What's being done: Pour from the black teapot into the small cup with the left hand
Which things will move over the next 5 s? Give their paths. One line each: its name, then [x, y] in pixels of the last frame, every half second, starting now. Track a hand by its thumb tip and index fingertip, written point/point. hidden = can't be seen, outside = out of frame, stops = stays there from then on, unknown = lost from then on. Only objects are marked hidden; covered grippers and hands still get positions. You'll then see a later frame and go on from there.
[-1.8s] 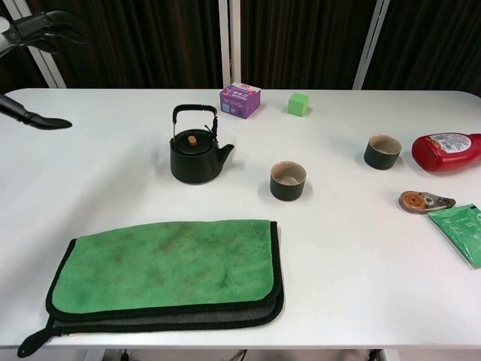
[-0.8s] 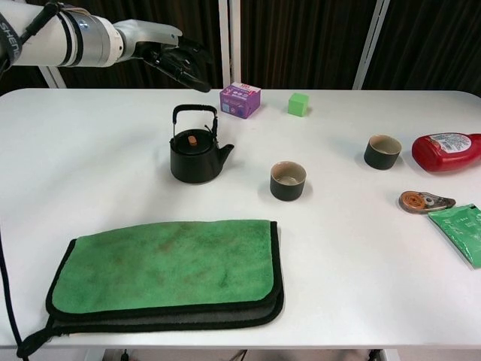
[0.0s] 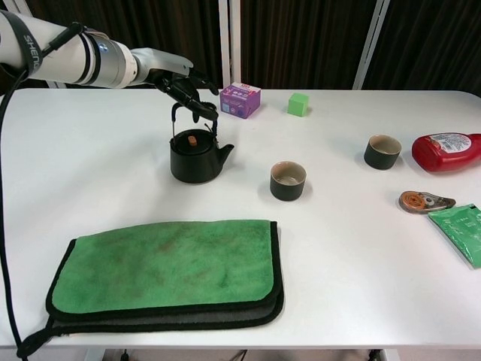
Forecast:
black teapot: [197, 152] [197, 152] [197, 152] [197, 152] [197, 152] [197, 152] [196, 152] [193, 151] [189, 152] [186, 153] [185, 154]
five-fingered robot hand: [217, 117]/[195, 122] [218, 112]/[194, 117] [215, 116]/[187, 120] [211, 118]/[188, 122] [211, 118]/[182, 126] [224, 115]/[187, 128] [225, 116]/[186, 130] [222, 119]/[176, 129] [218, 123]/[170, 131] [216, 129]/[166, 134] [219, 129]/[165, 133]

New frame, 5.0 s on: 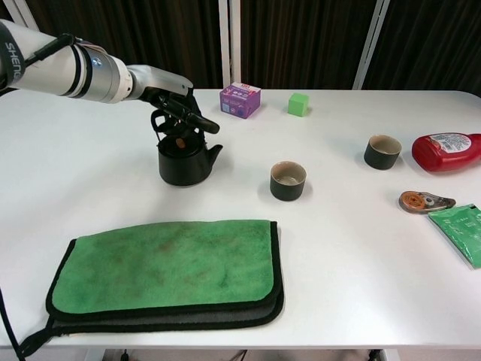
black teapot: [185, 154] [185, 157] [184, 160] [182, 162] [181, 156] [180, 140] [178, 115] [171, 106] [176, 107] [180, 105] [174, 96]
five-fingered robot hand: [219, 129]/[165, 133] [220, 129]/[164, 133] [219, 130]/[162, 130] [215, 130]/[160, 126] [213, 123]/[158, 117] [214, 104]/[159, 99] [212, 82]/[164, 72] [192, 91]/[158, 66] [209, 80]/[161, 62] [208, 76]/[162, 59] [198, 72]/[161, 58]

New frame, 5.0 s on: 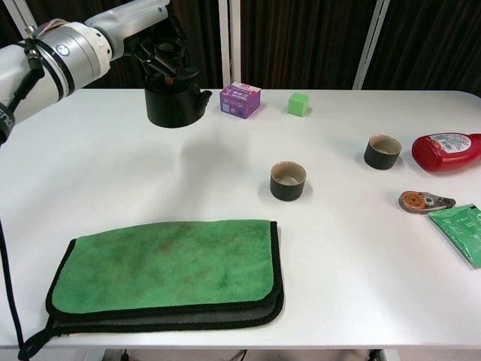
black teapot: [174, 96] [174, 95] [183, 98] [211, 114] [237, 129] [251, 133] [255, 131] stops
five-fingered robot hand: [198, 72]/[161, 58] [198, 69]/[161, 56] [209, 74]/[171, 60] [240, 93]/[203, 75] [270, 112]/[232, 92] [285, 119]/[249, 100] [291, 121]/[256, 102] [291, 121]/[259, 103] [291, 122]/[259, 105] [293, 124]/[262, 108] [294, 126]/[265, 110]

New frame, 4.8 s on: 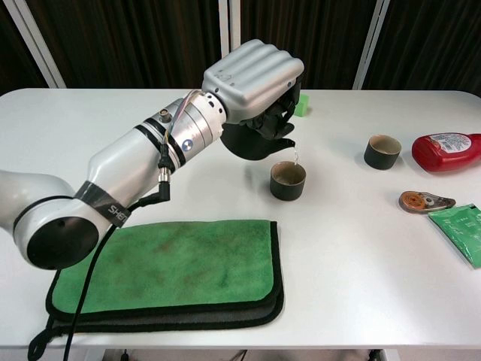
black teapot: [256, 129] [256, 129] [256, 129] [255, 130] [254, 130] [254, 131] [254, 132] [251, 128] [225, 112] [175, 120] [157, 136]
five-fingered robot hand: [294, 126]/[265, 110] [295, 126]/[265, 111] [294, 127]/[265, 111] [292, 130]/[264, 112] [291, 131]/[264, 114] [291, 131]/[263, 114] [292, 128]/[261, 111] [288, 114]/[253, 97] [254, 86]/[217, 71] [199, 94]/[161, 82] [180, 113]/[144, 102]

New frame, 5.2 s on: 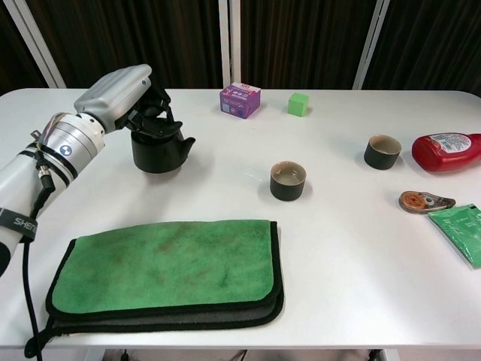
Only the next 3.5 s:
black teapot: [159, 144] [161, 154] stops
five-fingered robot hand: [182, 123]/[147, 113] [184, 135]/[151, 125] [174, 141]/[150, 125] [175, 146]/[154, 128] [197, 137]/[161, 130] [201, 126]/[166, 127] [201, 120]/[169, 124] [193, 107]/[173, 96]

